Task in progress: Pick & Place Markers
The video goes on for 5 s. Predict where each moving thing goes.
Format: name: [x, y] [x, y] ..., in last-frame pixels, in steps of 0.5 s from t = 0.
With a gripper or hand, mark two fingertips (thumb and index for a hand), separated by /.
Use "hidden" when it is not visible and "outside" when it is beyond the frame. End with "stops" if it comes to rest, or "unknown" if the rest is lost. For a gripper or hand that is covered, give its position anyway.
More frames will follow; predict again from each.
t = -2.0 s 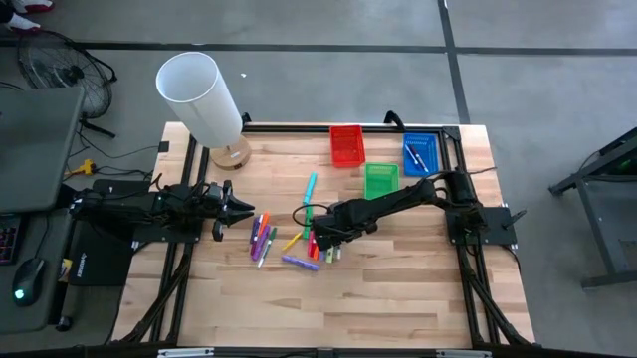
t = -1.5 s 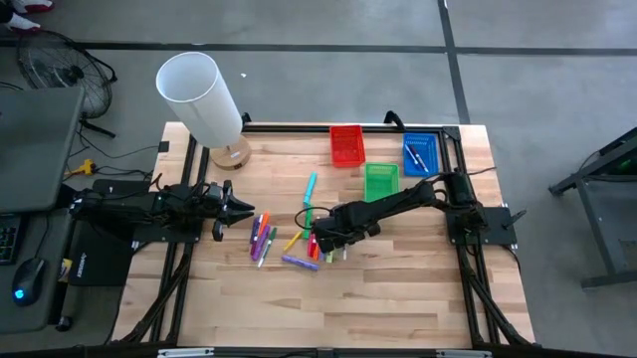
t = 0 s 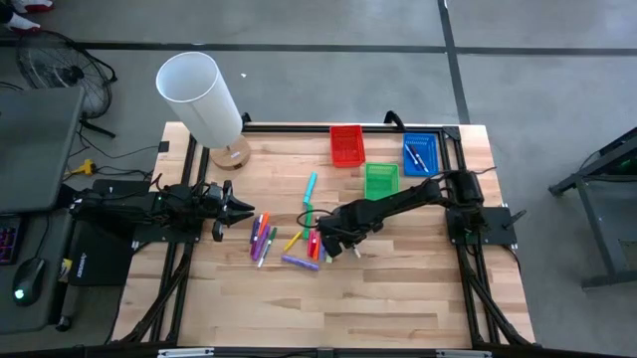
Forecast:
black and white marker: [351, 245] [366, 241] [384, 218] [406, 175] [413, 166] [418, 158] stops
robot's right gripper: [352, 245]/[353, 245] [361, 238]/[362, 238] [383, 213]/[384, 213] [408, 166]/[408, 166] [423, 155]/[424, 154] [421, 152]/[422, 152] [421, 158]/[424, 156] [419, 158]/[424, 155] [406, 152]/[411, 149] [387, 169]/[392, 165] [365, 190]/[369, 186]

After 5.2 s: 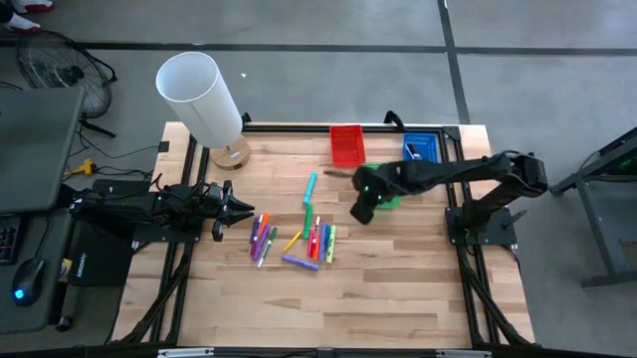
robot's right gripper: [358, 201]/[361, 196] [350, 219]/[352, 213] [347, 245]/[344, 239] [333, 252]/[328, 247] [335, 249]/[329, 246] [334, 248]/[329, 245] [333, 249]/[327, 247] [336, 254]/[332, 249] [338, 256]/[336, 253] [336, 255]/[336, 252] [335, 242]/[335, 239]

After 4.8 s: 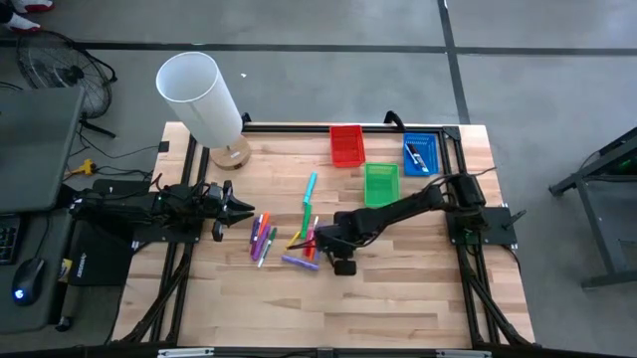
robot's right gripper: [337, 252]/[337, 249] [335, 211]/[336, 207] [341, 168]/[342, 165] [339, 139]/[341, 137] [344, 138]/[346, 137] [344, 140]/[347, 138] [344, 140]/[347, 138] [343, 142]/[348, 137] [340, 146]/[347, 140] [336, 152]/[341, 146] [327, 168]/[326, 159]

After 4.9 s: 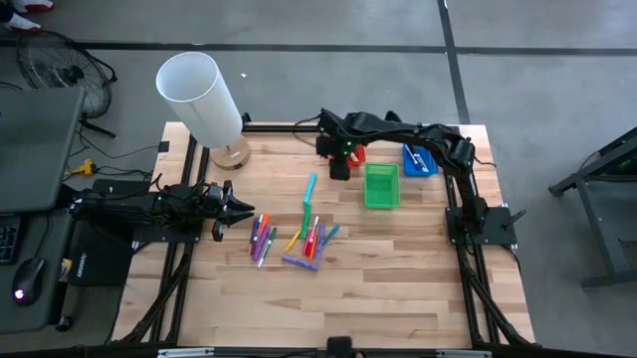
human hand: outside outside [348, 356]/[356, 350] [343, 355]/[352, 347] [339, 353]/[349, 345] [334, 352]/[344, 345] outside outside outside outside outside
robot's right gripper: [330, 165]/[330, 156] [313, 179]/[309, 172] [315, 178]/[310, 173] [318, 179]/[312, 175] [315, 181]/[309, 176] [315, 185]/[304, 178] [315, 196]/[305, 188] [322, 204]/[315, 195] [322, 204]/[320, 194] [318, 200]/[319, 196] [316, 199]/[316, 196]

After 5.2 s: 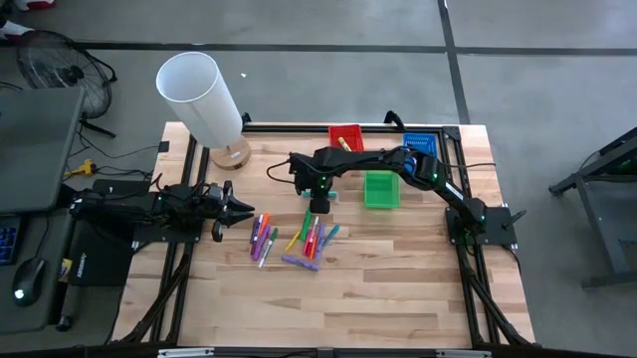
turquoise highlighter: [320, 194] [325, 174] [337, 151] [347, 139] [348, 142] stops
robot's right gripper: [316, 197]/[316, 194] [319, 181]/[319, 178] [331, 150]/[332, 148] [342, 136]/[344, 135] [347, 147]/[350, 146] [344, 144]/[348, 142] [342, 148]/[350, 143] [339, 150]/[345, 144] [326, 178]/[331, 170] [315, 207]/[312, 198] [294, 217]/[287, 210]

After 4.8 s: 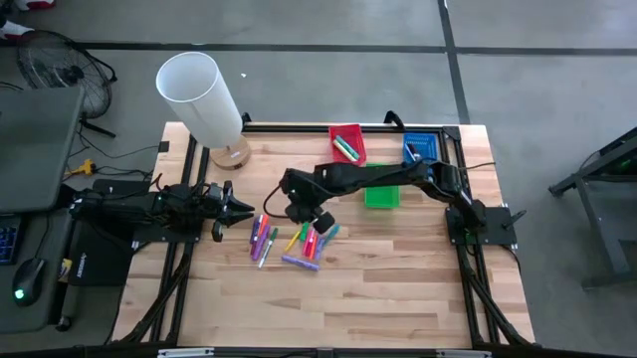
robot's right gripper: [298, 216]/[292, 208] [297, 217]/[290, 211] [309, 221]/[301, 218] [305, 221]/[298, 217] [307, 224]/[299, 220] [317, 226]/[311, 222] [317, 225]/[316, 221] [317, 220]/[316, 217] [318, 215]/[318, 212] [326, 175]/[327, 172] [340, 144]/[342, 142]

